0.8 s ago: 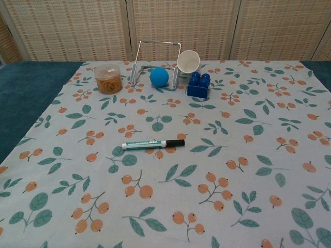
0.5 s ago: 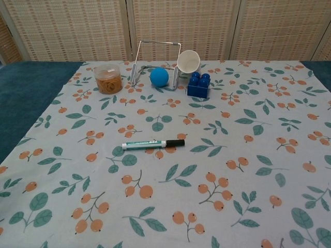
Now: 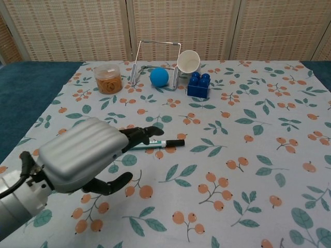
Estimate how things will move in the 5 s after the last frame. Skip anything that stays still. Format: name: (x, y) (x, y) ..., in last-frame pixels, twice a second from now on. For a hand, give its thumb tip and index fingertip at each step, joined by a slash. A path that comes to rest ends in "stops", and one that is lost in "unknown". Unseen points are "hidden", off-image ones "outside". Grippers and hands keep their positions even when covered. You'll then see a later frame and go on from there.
green and white marker: (148, 145) (148, 145) (148, 145) (148, 145) (147, 146) (145, 146) (153, 137) (154, 132) (148, 129) (146, 133) (150, 138)
black marker cap: (175, 143) (175, 143) (175, 143) (175, 143) (174, 146) (172, 144) (184, 135) (190, 130) (185, 128) (183, 133) (187, 137)
left robot hand: (130, 175)/(147, 142) (147, 161)/(153, 141) (138, 156)/(144, 140) (131, 151)/(137, 141) (131, 151)/(135, 143) (130, 150)/(134, 142) (136, 144)/(139, 134) (135, 140)/(139, 128) (128, 136)/(132, 125) (126, 141)/(130, 129) (128, 145)/(132, 133)
right robot hand: outside outside outside outside outside outside outside (242, 147)/(223, 107) (209, 144)/(200, 118) (205, 142)/(198, 120) (198, 145)/(193, 126)

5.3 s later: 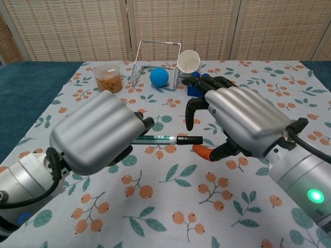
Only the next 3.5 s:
green and white marker: (152, 140) (152, 140) (156, 140) (155, 137) (149, 131) (112, 142) (112, 148) (115, 146)
black marker cap: (189, 140) (189, 142) (193, 140) (192, 136) (208, 127) (234, 153) hidden (236, 160)
left robot hand: (130, 147)/(134, 135) (130, 146)/(134, 135) (133, 148)/(138, 136) (133, 145)/(137, 133) (128, 139)/(134, 128) (96, 149)/(104, 138) (92, 154)/(104, 141) (91, 153)/(108, 129)
right robot hand: (194, 147)/(190, 129) (190, 150)/(189, 135) (192, 147)/(191, 134) (192, 143)/(194, 131) (208, 133)/(210, 121) (234, 159)/(236, 147) (224, 154)/(215, 135) (240, 139)/(224, 101)

